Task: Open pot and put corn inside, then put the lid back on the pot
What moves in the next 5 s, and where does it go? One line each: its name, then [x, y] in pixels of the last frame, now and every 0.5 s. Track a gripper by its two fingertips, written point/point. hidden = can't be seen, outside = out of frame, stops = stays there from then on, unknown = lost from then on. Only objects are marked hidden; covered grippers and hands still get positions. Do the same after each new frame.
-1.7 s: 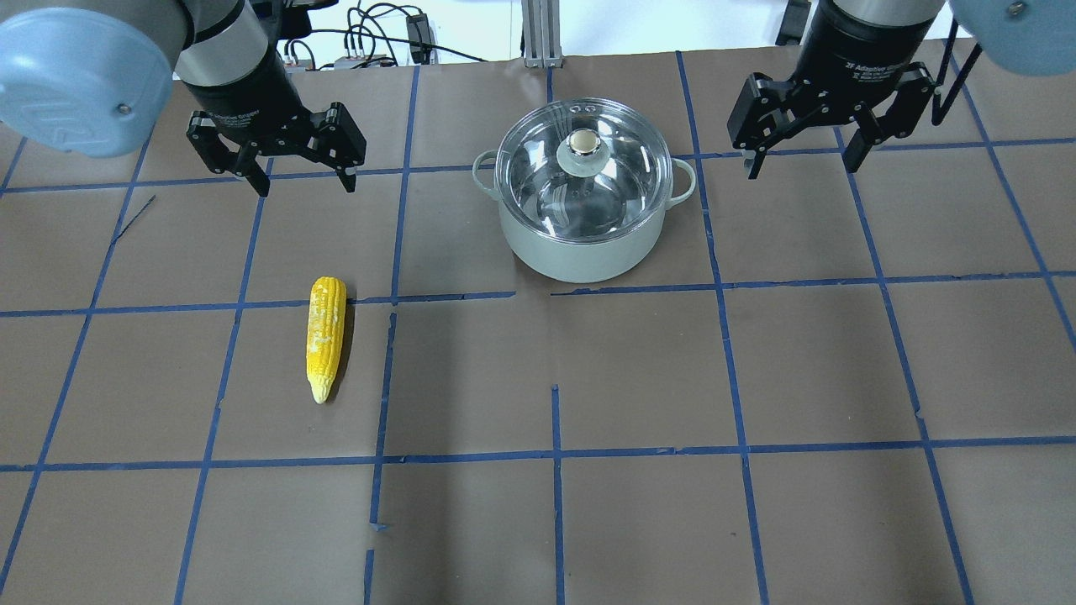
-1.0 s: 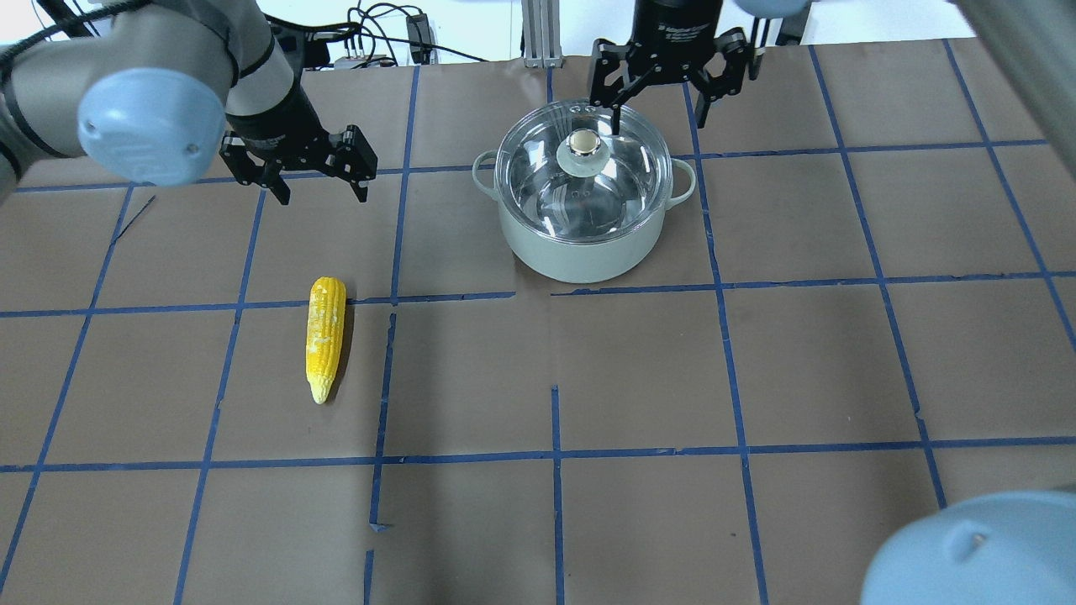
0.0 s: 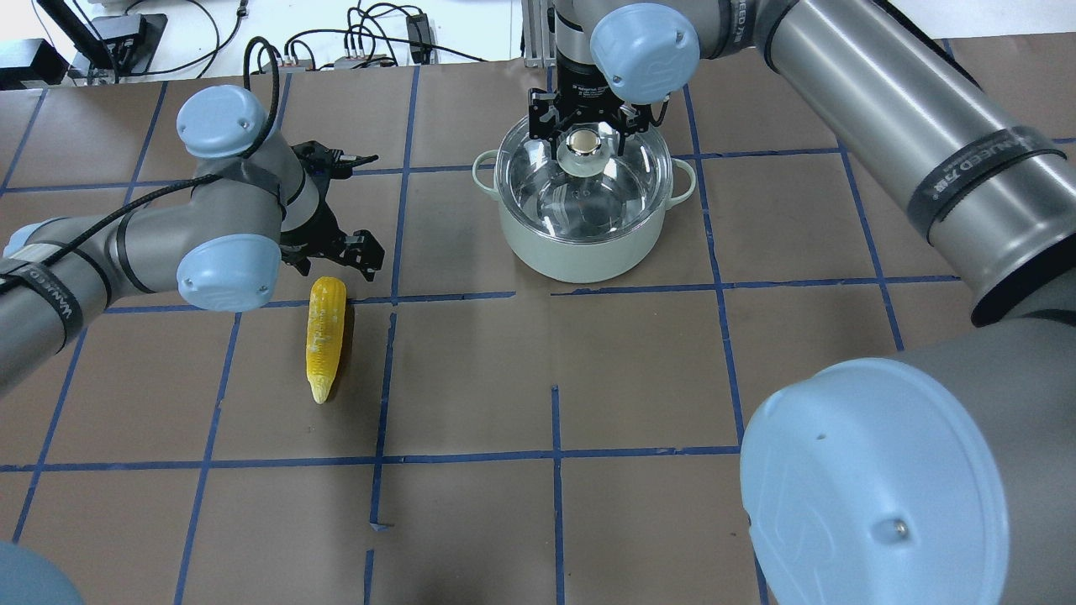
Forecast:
yellow corn cob: [326, 338] [326, 338] [326, 338] [321, 343] [311, 337] [305, 283] [368, 219] [483, 175] [554, 157] [577, 159] [578, 173]
glass pot lid: [583, 168] [584, 167] [587, 163] [646, 122] [725, 112] [816, 119] [875, 133] [891, 163] [894, 179] stops
robot's left gripper: [309, 270]/[368, 275] [303, 289]/[360, 294] [304, 292]/[360, 296] [323, 296]/[364, 297] [322, 289]/[348, 289] [294, 230]/[316, 229] [375, 173]/[396, 170] [485, 135]/[503, 130] [552, 117]/[569, 111] [563, 127]/[580, 121] [545, 129]/[596, 111]
robot's right gripper: [554, 155]/[615, 153] [562, 153]/[606, 152] [568, 130]/[604, 129] [621, 97]/[659, 95] [735, 91]/[772, 87] [829, 96]/[865, 91] [863, 114]/[898, 109] [879, 148]/[914, 142] [880, 166]/[916, 160] stops

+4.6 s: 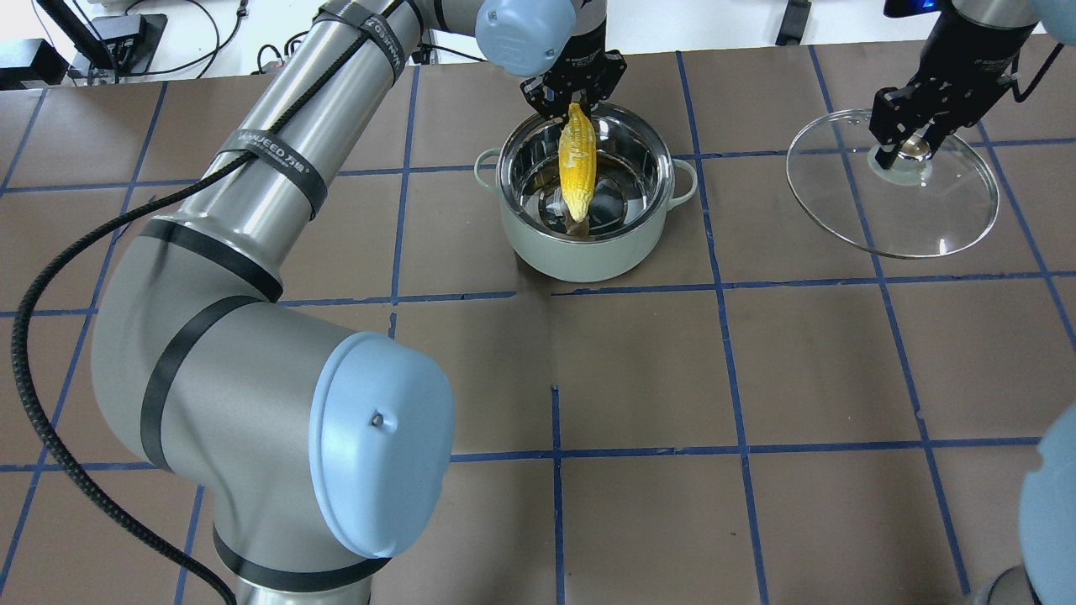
yellow corn cob: [577, 161] [578, 178] stops
glass pot lid: [893, 183] [888, 179] [851, 168] [787, 152] [686, 138] [603, 157] [585, 166] stops
robot's left gripper: [561, 129]/[582, 122] [542, 128]/[598, 109] [501, 106]/[565, 97] [393, 98]/[466, 95] [297, 156]/[378, 154] [295, 171]/[374, 168] stops
robot's right gripper: [878, 168]/[915, 161] [877, 166]/[914, 160] [824, 141]/[861, 133] [742, 132]/[781, 126] [645, 120]/[683, 117] [574, 133]/[610, 134] [565, 148]/[600, 149] [564, 150]/[599, 152] [566, 151]/[601, 153] [565, 150]/[601, 153] [565, 128]/[631, 131]

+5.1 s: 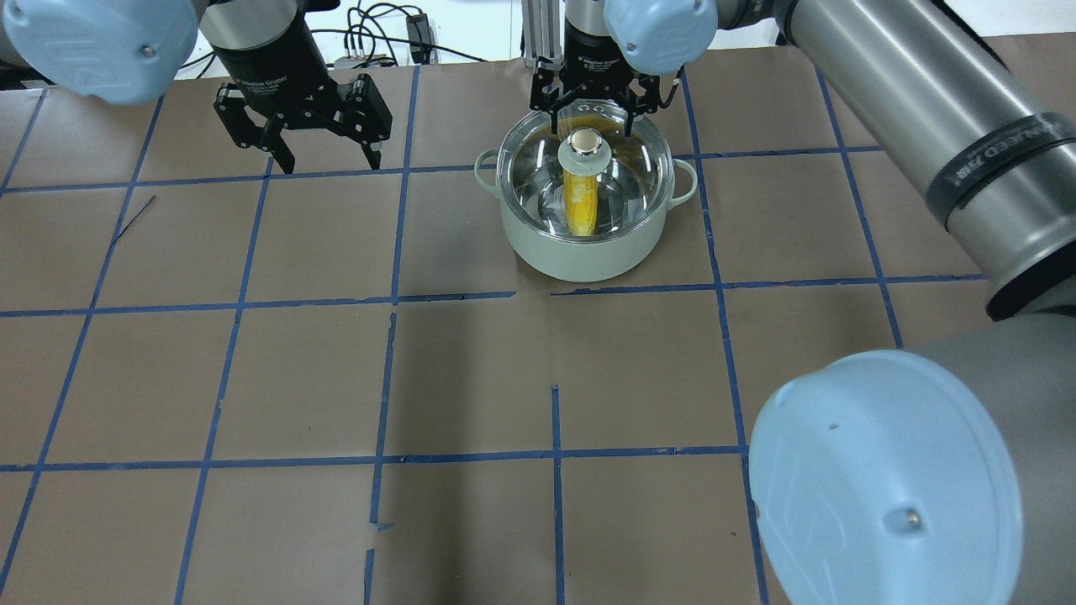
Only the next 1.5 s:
robot's right gripper: [574, 128]/[641, 130] [677, 166]/[753, 161] [723, 189]/[807, 183] [729, 180]/[813, 172]

